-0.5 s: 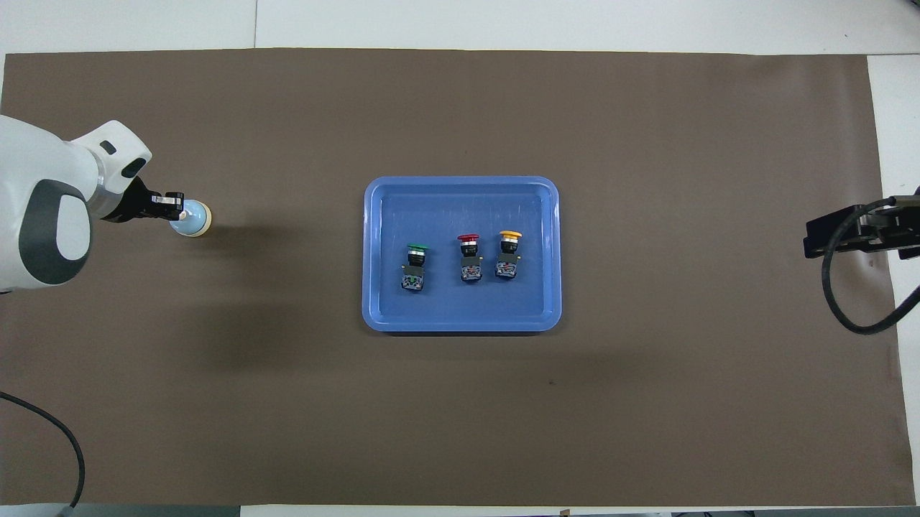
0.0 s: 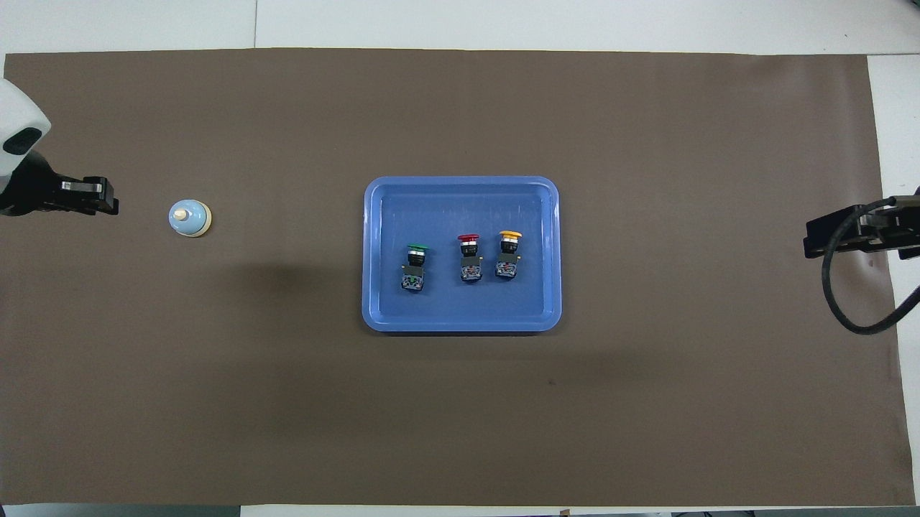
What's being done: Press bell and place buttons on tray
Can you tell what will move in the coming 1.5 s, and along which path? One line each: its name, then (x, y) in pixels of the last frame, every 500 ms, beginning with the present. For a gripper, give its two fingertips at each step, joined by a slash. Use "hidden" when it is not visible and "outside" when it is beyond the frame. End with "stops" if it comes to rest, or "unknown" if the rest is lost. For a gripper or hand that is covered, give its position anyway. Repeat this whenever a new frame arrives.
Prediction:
robot's left gripper: (112, 203)/(94, 204) (73, 227)/outside (87, 242)/(10, 242) (103, 245)/(26, 243)

